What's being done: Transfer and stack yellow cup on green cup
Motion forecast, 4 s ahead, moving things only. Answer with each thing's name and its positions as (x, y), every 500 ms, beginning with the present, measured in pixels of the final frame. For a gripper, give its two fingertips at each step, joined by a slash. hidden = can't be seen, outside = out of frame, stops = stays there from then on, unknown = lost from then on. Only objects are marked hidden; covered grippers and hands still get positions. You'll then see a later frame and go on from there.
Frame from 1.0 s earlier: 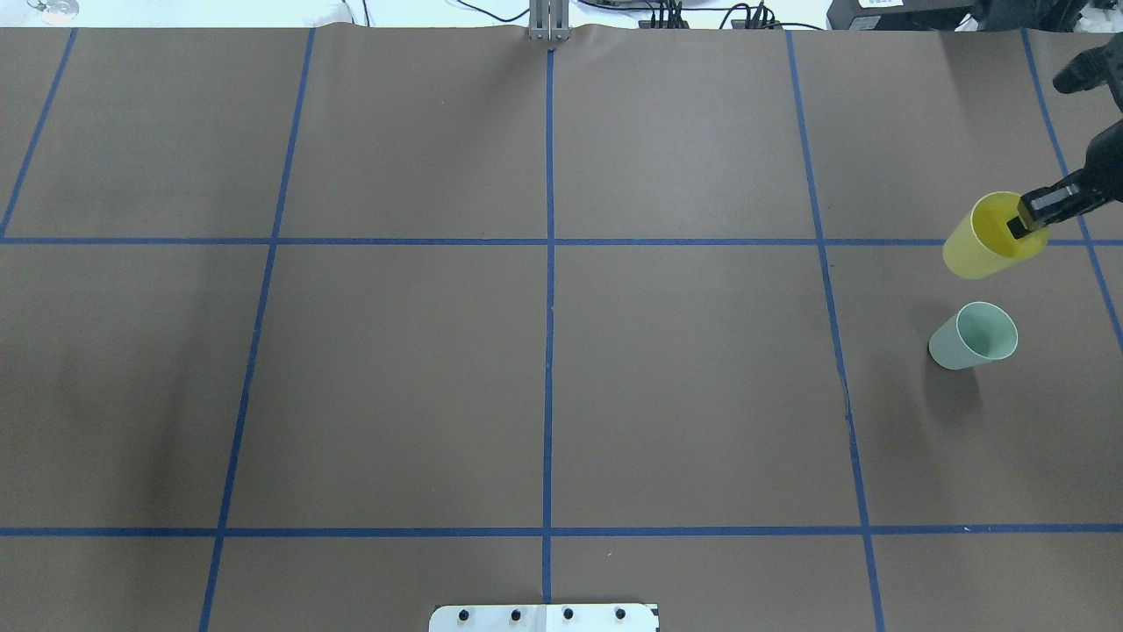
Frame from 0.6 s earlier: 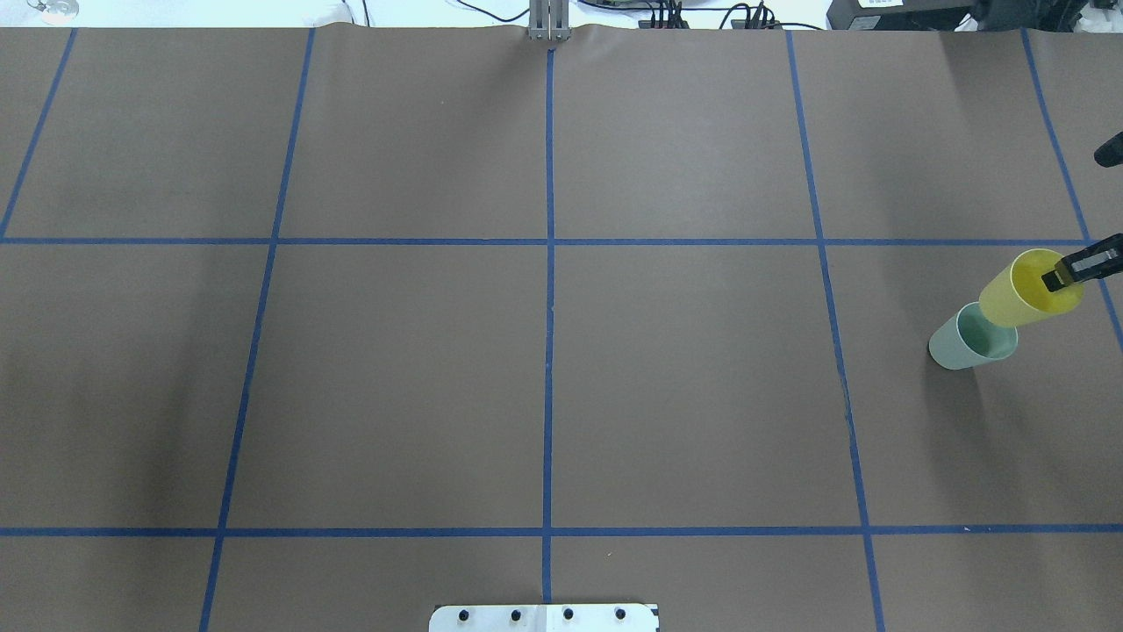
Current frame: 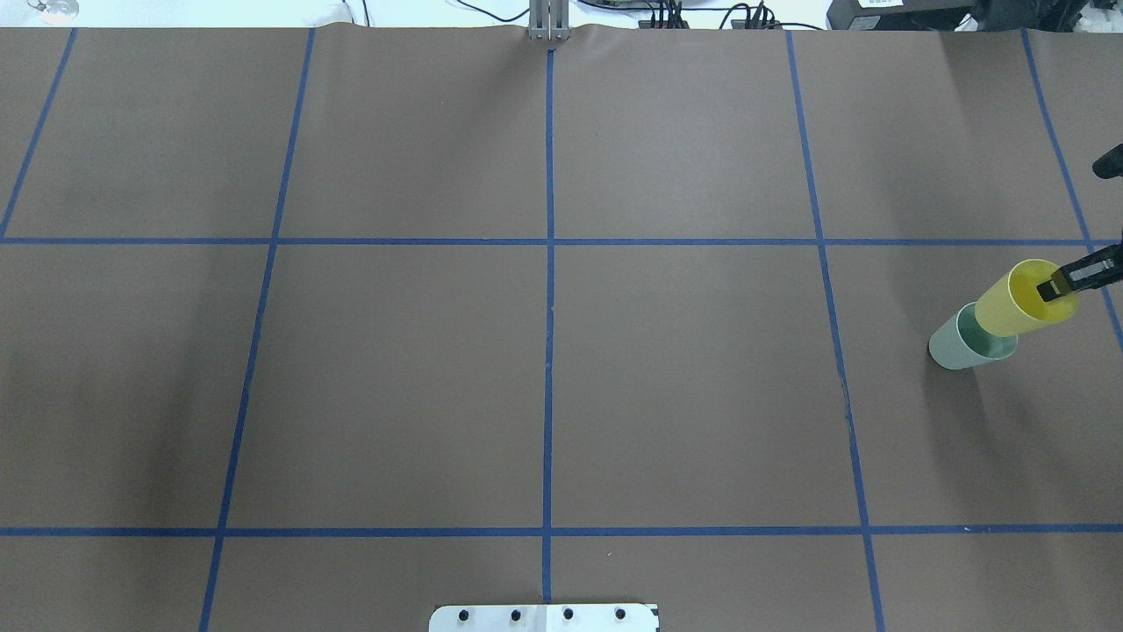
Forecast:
yellow cup: (1025, 298) (1017, 306) (1005, 315) (982, 329) stops
robot's right gripper: (1042, 296)/(1044, 295) (1035, 304)/(1037, 303) (1029, 310)/(1031, 309) (1021, 313)/(1037, 307) (1027, 290)/(1084, 272) outside outside outside outside

